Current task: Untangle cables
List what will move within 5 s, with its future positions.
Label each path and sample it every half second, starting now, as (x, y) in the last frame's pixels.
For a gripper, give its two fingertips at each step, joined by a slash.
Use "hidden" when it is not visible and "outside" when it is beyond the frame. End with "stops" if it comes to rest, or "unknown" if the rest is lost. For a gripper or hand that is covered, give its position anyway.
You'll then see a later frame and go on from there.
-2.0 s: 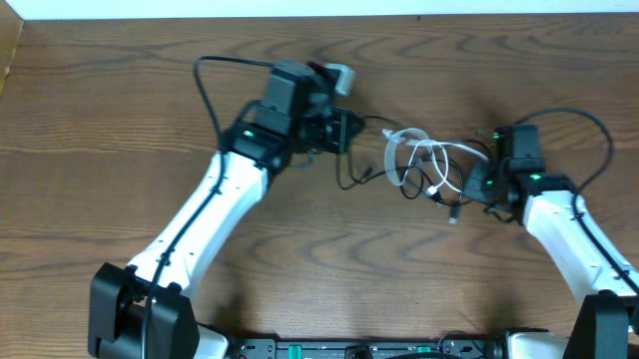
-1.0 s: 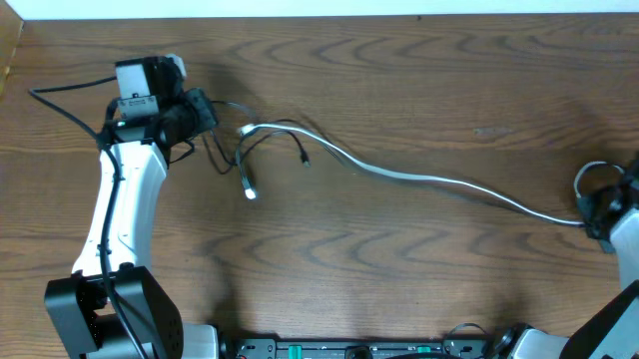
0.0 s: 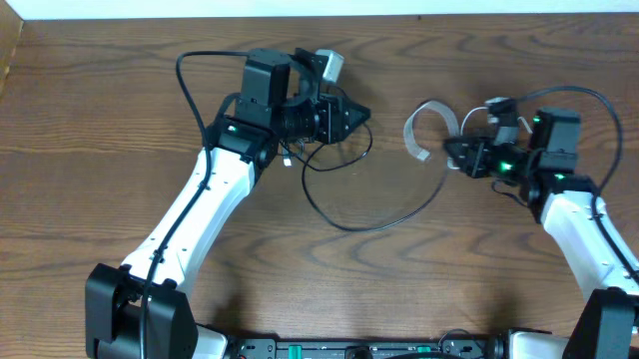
white cable: (459, 130) (434, 143) (434, 143) (434, 143) (434, 143) (435, 143) (441, 140) (446, 138) stops
coiled black cable: (324, 143) (326, 142) (324, 140) (324, 142) (326, 145) (321, 142) (234, 129) (145, 135) (137, 160) (150, 171) (150, 171)
long black cable: (361, 187) (365, 175) (365, 175) (365, 175) (365, 175) (363, 173) (360, 169) stops
robot's left gripper: (357, 109)/(369, 112) (318, 126)/(338, 127) (284, 117)/(307, 117) (320, 126)/(341, 131) (332, 137)/(351, 149) (346, 124)/(347, 125) (298, 22)/(300, 23) (68, 44)/(70, 43) (94, 121)/(103, 112) (161, 114)/(186, 93) (266, 124)/(296, 117)
robot's right gripper: (443, 141)/(455, 141) (449, 148)/(470, 149) (457, 151)/(481, 153) stops

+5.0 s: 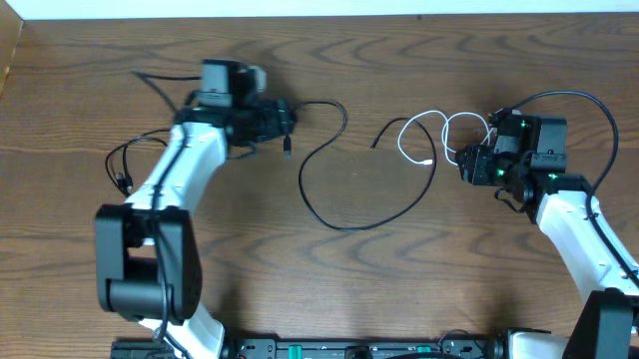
white cable: (446, 138) (446, 138) (446, 138) (442, 137) (399, 144) (391, 146) (391, 146) (390, 144) (390, 141) (405, 148) (406, 146)
long black cable: (357, 166) (357, 166) (351, 163) (293, 149) (165, 179) (185, 175) (188, 169) (193, 162) (225, 155) (292, 170) (225, 150)
robot's left gripper: (266, 124)/(296, 117) (323, 117)/(355, 123) (346, 115)/(348, 115) (243, 52)/(245, 52) outside/(0, 66) (95, 107)/(122, 83) (253, 150)/(288, 154) (276, 192)/(290, 201) (332, 139)/(333, 140) (342, 157)/(343, 158) (169, 106)/(171, 106)

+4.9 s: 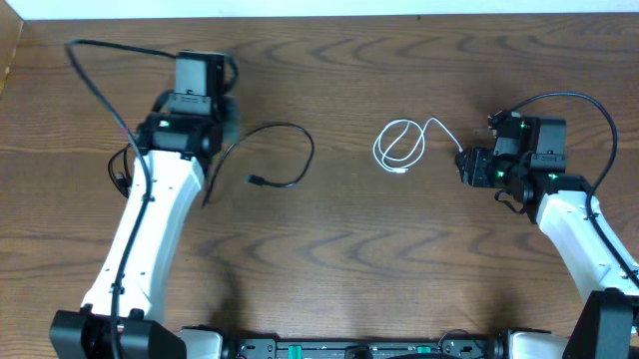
white cable: (406, 146) (406, 146) (406, 146) (406, 146) (406, 146) (388, 136) (361, 122) (134, 156) (96, 167) stops
long black cable: (240, 150) (186, 148) (169, 156) (164, 159) (160, 157) stops
robot's left gripper: (203, 110)/(205, 110) (91, 103)/(93, 103) (36, 100)/(37, 99) (196, 110)/(232, 98) (333, 134)/(363, 138) (385, 140)/(411, 156) (308, 77)/(309, 78) (128, 100)/(184, 94) (153, 157)/(204, 148) (156, 184)/(208, 174) (146, 190)/(202, 179)
robot's right gripper: (458, 158)/(482, 160) (458, 158)/(482, 160) (458, 158)/(482, 160) (459, 158)/(483, 160) (459, 158)/(483, 160) (459, 158)/(483, 160) (459, 158)/(483, 161) (459, 158)/(483, 160) (470, 135)/(515, 142) (521, 166)/(571, 184) (522, 175)/(574, 192)

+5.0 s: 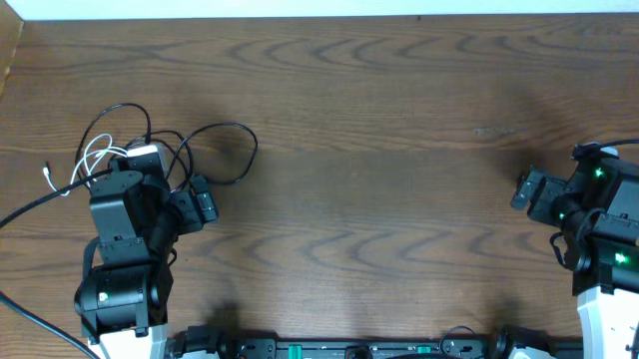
robot's left gripper: (146, 190)/(202, 179) (148, 190)/(203, 179) (151, 190)/(206, 179) (157, 192)/(209, 180) (160, 193)/(212, 182) (160, 193)/(212, 181) (160, 193)/(212, 182) (160, 193)/(212, 182) (160, 193)/(212, 182) (164, 189)/(220, 183) (170, 190)/(224, 186)
robot's right gripper: (522, 175)/(574, 192) (521, 176)/(574, 193) (521, 178)/(573, 195) (495, 207)/(549, 217) (511, 193)/(568, 203) (505, 189)/(561, 197) (487, 198)/(540, 201) stops

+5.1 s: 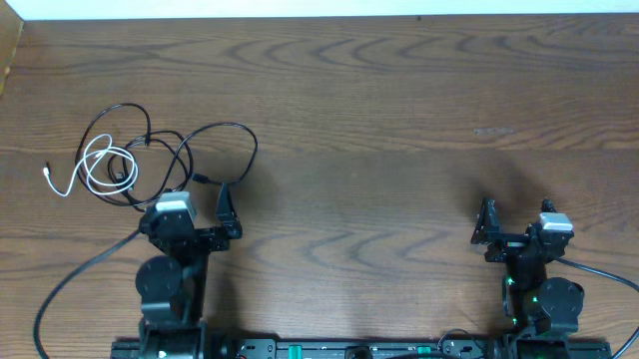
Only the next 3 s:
robot's left gripper: (171, 189)/(225, 185) (177, 198)/(229, 196) (182, 204)/(234, 201) stops

